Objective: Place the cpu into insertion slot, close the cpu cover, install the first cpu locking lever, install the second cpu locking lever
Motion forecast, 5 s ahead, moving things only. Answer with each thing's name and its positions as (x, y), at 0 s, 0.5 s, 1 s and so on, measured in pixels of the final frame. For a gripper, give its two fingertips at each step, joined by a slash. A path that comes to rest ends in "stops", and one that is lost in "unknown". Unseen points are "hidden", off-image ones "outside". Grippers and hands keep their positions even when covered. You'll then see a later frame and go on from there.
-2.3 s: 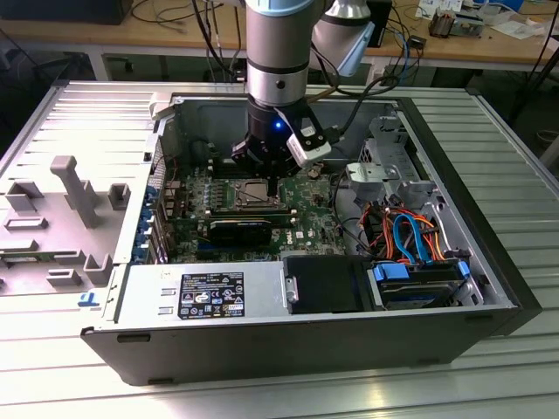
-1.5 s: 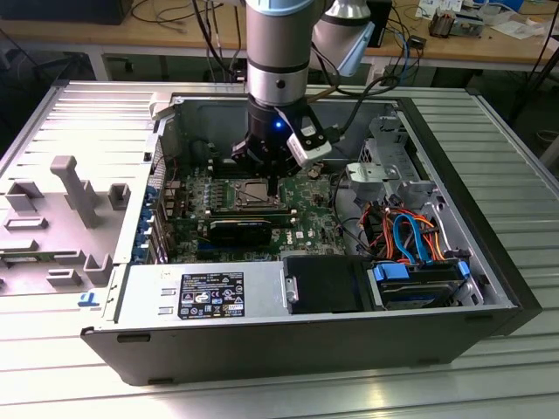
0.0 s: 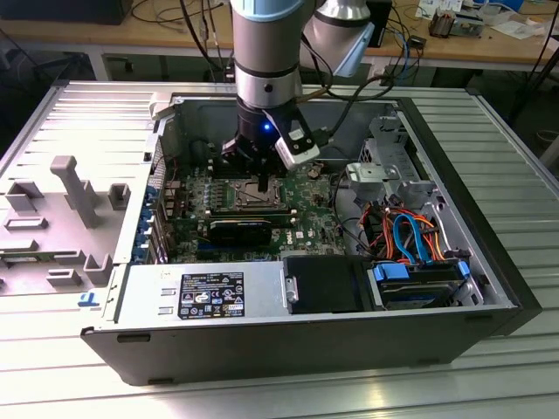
gripper: (263, 189)/(263, 189) (259, 192)/(259, 192) (256, 197)/(256, 197) (253, 195)/(253, 195) (250, 198)/(249, 198) (247, 200)/(247, 200) (245, 202)/(244, 202) (245, 199)/(244, 199) (247, 197)/(246, 197) stops

